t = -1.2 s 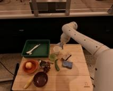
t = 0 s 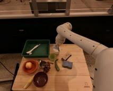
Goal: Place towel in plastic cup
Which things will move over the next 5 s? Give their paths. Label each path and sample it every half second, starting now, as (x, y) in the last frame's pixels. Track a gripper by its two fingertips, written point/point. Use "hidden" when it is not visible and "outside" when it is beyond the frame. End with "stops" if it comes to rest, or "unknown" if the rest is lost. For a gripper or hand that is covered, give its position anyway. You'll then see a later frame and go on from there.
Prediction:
gray-blue towel: (56, 48) (54, 49) (52, 51) (51, 53) (51, 55) (51, 55) (51, 55) (52, 56) stops
robot's right gripper: (58, 46)/(58, 46) (56, 47)/(55, 47) (54, 49)/(53, 49) (53, 52)/(52, 52) (52, 54)/(51, 53) (53, 54)/(50, 54) (57, 55)/(47, 53) (58, 55)/(46, 53) stops

